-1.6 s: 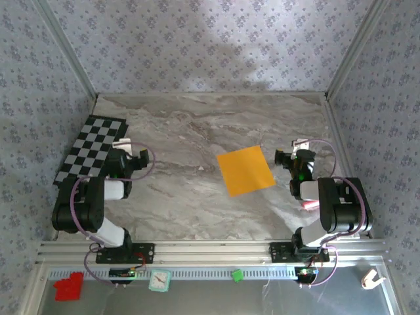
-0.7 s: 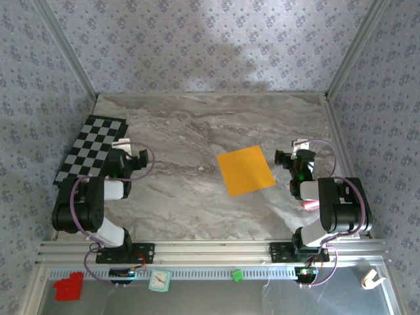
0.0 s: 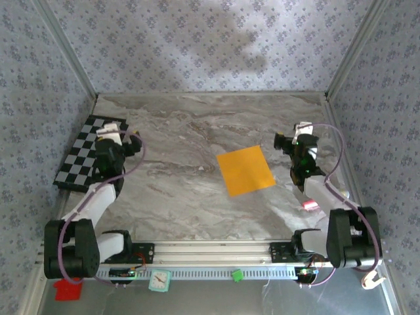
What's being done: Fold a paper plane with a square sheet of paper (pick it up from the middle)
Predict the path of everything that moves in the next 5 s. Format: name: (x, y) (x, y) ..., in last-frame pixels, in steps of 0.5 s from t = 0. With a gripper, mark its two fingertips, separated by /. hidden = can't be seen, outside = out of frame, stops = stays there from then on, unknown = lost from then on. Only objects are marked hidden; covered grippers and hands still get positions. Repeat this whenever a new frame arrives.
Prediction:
orange square paper sheet: (245, 171) (240, 173) (235, 175) (227, 178) (206, 182) (206, 182) (206, 182) (206, 182) (206, 182) (207, 182) (209, 180)
robot's left gripper: (110, 137)/(133, 133) (145, 136)/(162, 128) (164, 149)/(180, 140) (164, 155)/(180, 145) (163, 164)/(180, 154) (189, 174)/(212, 172) (195, 180)/(216, 182) (196, 182)/(215, 183) (198, 182)/(214, 183) (195, 181)/(212, 182) (195, 176)/(215, 177)
robot's right gripper: (281, 134)/(305, 137) (250, 146)/(268, 152) (240, 157)/(257, 162) (221, 164)/(238, 174) (208, 153)/(223, 166) (241, 148)/(260, 159) (245, 152)/(263, 162) stops

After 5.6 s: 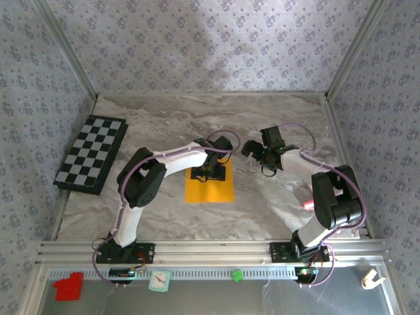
orange square paper sheet: (209, 180) (209, 178) (215, 167) (214, 169) (211, 174) (210, 175) (209, 175) (207, 176) stops
robot's left gripper: (199, 178)/(218, 179) (202, 179)/(212, 179) (210, 160)/(215, 158) (205, 170)/(209, 168) (203, 173)/(207, 171) (193, 171)/(204, 167) (191, 180)/(206, 177) (192, 179)/(202, 178) stops
robot's right gripper: (246, 151)/(265, 161) (247, 150)/(266, 161) (241, 144)/(254, 154) (226, 161)/(231, 164) (215, 171)/(216, 172) (213, 173)/(215, 174) (213, 171)/(217, 174) (220, 164)/(225, 168) (220, 165)/(226, 169) (219, 167)/(224, 170) (217, 169)/(222, 172)

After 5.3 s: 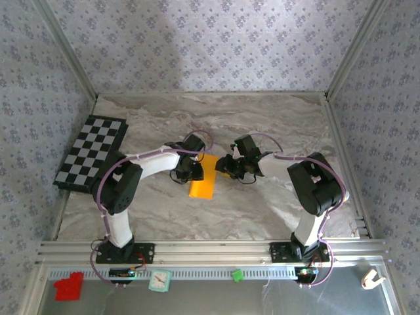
robot's left gripper: (192, 180)/(199, 179) (192, 180)/(199, 179) (192, 180)/(200, 180) (192, 180)/(200, 180) (192, 180)/(200, 180) (192, 180)/(200, 179) (192, 159)/(199, 157) (203, 171)/(205, 170) (201, 177)/(202, 176) (198, 179)/(199, 179) (190, 180)/(191, 180)
robot's right gripper: (216, 170)/(221, 173) (214, 171)/(219, 173) (211, 171)/(215, 173) (209, 173)/(212, 175) stops

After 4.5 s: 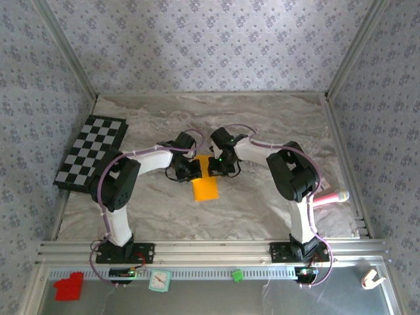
robot's left gripper: (198, 179)/(199, 179) (190, 180)/(191, 180) (197, 173)/(198, 172) (192, 174)/(193, 174) (198, 165)/(199, 165) (195, 169)/(196, 168) (192, 162)/(193, 162) (195, 163)/(196, 162) (183, 155)/(185, 155) (194, 170)/(196, 169) (198, 180)/(199, 179)

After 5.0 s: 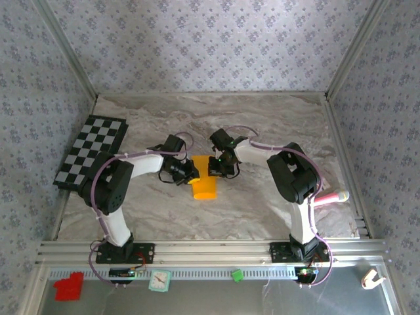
robot's left gripper: (198, 180)/(199, 179) (194, 183)/(195, 182) (192, 180)/(193, 180) (194, 189)/(195, 188) (191, 184)/(192, 184) (197, 192)/(197, 191) (192, 199)/(193, 199) (188, 190)/(190, 190) (195, 172)/(199, 169) stops
robot's right gripper: (212, 177)/(214, 177) (213, 178)/(215, 178) (213, 178)/(215, 178) (213, 178)/(215, 178) (213, 178)/(215, 178) (213, 178)/(215, 178) (213, 179)/(215, 179) (211, 175)/(214, 176) (211, 159)/(219, 160) (220, 178)/(229, 182) (216, 186)/(223, 191)

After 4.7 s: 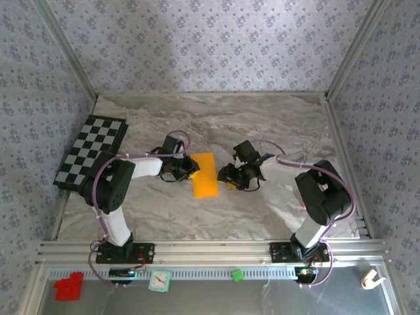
robot's right gripper: (219, 181)/(228, 185) (214, 186)/(221, 190) (214, 188)/(221, 192) (212, 189)/(217, 192) (214, 188)/(216, 190) (218, 190)/(218, 190) (217, 188)/(217, 188) (204, 180)/(204, 180) stops

